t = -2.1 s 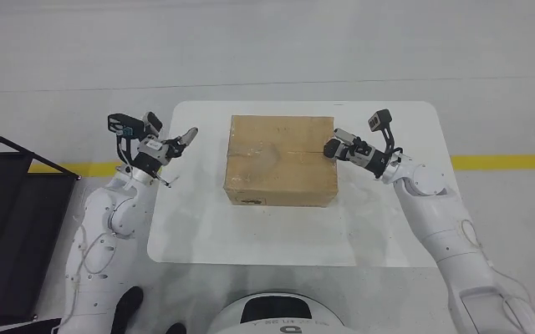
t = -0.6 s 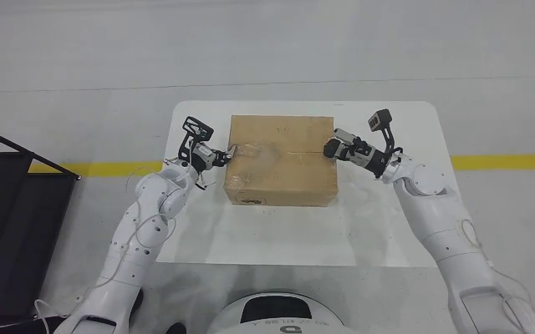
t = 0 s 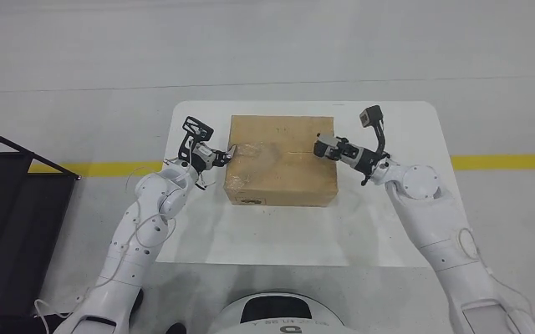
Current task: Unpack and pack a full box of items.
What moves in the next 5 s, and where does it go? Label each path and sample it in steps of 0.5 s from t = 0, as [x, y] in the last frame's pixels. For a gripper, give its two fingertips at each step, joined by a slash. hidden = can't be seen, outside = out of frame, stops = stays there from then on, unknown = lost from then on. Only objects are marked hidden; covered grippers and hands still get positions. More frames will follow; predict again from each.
robot's right gripper: [319, 135]/[316, 144] [304, 141]/[308, 146] [269, 173]/[310, 151] [267, 164]/[313, 145] [275, 145]/[326, 137] [300, 129]/[352, 136] [355, 126]/[393, 150] [344, 130]/[360, 149] [340, 140]/[340, 141] [344, 143]/[344, 143] [346, 147]/[346, 147]

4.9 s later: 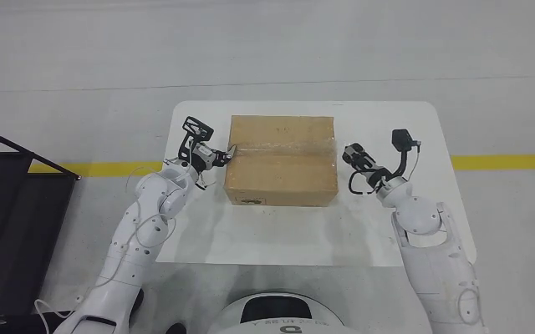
robot's right gripper: [346, 146]/[346, 146] [347, 148]/[348, 149] [352, 139]/[370, 157] [356, 140]/[373, 160] [314, 125]/[322, 138] [258, 132]/[274, 145] [238, 142]/[239, 143] [243, 145]/[243, 145] [248, 148]/[248, 148] [263, 145]/[263, 145] [280, 150]/[280, 150]

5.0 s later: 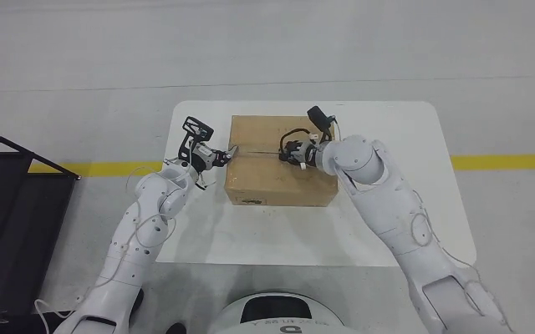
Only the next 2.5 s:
robot's left gripper: [202, 128]/[240, 151] [202, 128]/[240, 151] [202, 128]/[240, 151] [202, 128]/[240, 151] [202, 128]/[240, 151] [172, 114]/[217, 123]
robot's right gripper: [280, 150]/[280, 150] [291, 150]/[291, 150] [312, 146]/[312, 146] [332, 146]/[332, 146] [349, 145]/[349, 145] [367, 124]/[367, 124]

